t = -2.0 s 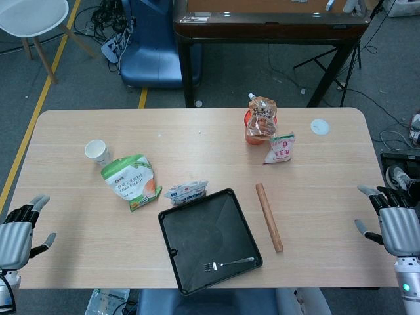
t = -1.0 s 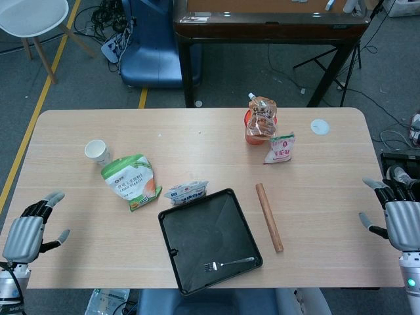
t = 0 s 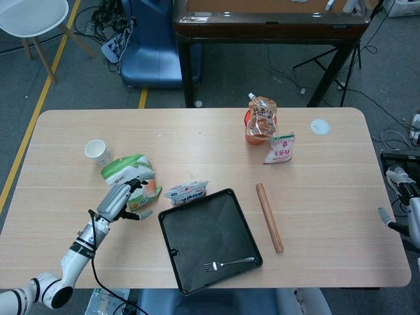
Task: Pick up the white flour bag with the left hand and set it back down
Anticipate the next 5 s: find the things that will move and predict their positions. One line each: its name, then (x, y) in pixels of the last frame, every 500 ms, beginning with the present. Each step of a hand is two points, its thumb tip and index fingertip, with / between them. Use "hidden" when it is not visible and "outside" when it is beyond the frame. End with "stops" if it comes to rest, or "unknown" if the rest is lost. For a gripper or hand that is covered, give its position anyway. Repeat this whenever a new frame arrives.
white flour bag with blue print: (188, 192) (188, 192) (188, 192) (188, 193) (187, 192) (186, 190) (178, 184) (170, 187) (174, 199) (167, 209) (157, 214)
left robot hand: (151, 212)/(154, 173) (169, 209)/(173, 172) (180, 208)/(183, 174) (186, 206)/(189, 174) (186, 204)/(190, 175) (184, 201)/(189, 177) (175, 195)/(181, 173) (162, 194)/(175, 173) (169, 202)/(180, 185) (165, 208)/(160, 192) (157, 212)/(146, 198)
right robot hand: (380, 209)/(387, 172) (385, 212)/(392, 175) (386, 213)/(395, 177) (390, 215)/(399, 180) (392, 216)/(402, 182) (393, 216)/(404, 182) (391, 215)/(402, 182) (387, 216)/(396, 182) (388, 219)/(397, 184) stops

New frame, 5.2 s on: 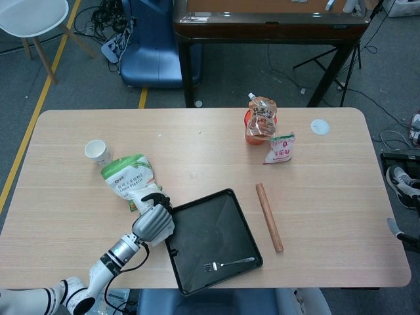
white flour bag with blue print: (153, 215) (150, 219) (153, 217) (160, 210) (167, 202) (170, 194) (178, 189) (183, 189) (185, 192) stops
left robot hand: (154, 213)/(142, 199) (151, 217)/(140, 203) (153, 214)/(139, 200) (157, 212)/(151, 195) (161, 210)/(167, 190) (168, 206)/(170, 183) (176, 201)/(178, 178) (180, 200)/(184, 177) (181, 201)/(187, 179) (178, 203)/(183, 167) (174, 208)/(179, 167)

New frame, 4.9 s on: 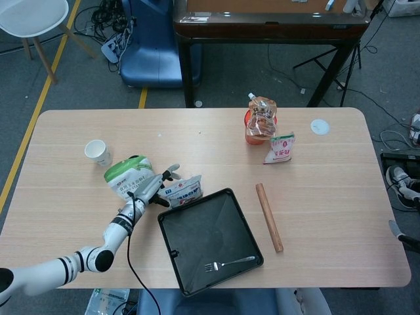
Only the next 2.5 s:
left robot hand: (174, 207)/(178, 166) (174, 212)/(180, 171) (172, 212)/(179, 171) (171, 211)/(178, 169) (127, 193)/(123, 152) (78, 216)/(64, 175)
right robot hand: (390, 222)/(400, 189) (390, 221)/(400, 188) (389, 221)/(399, 188) (387, 220)/(396, 188) (379, 218)/(386, 185) (363, 219)/(364, 186)

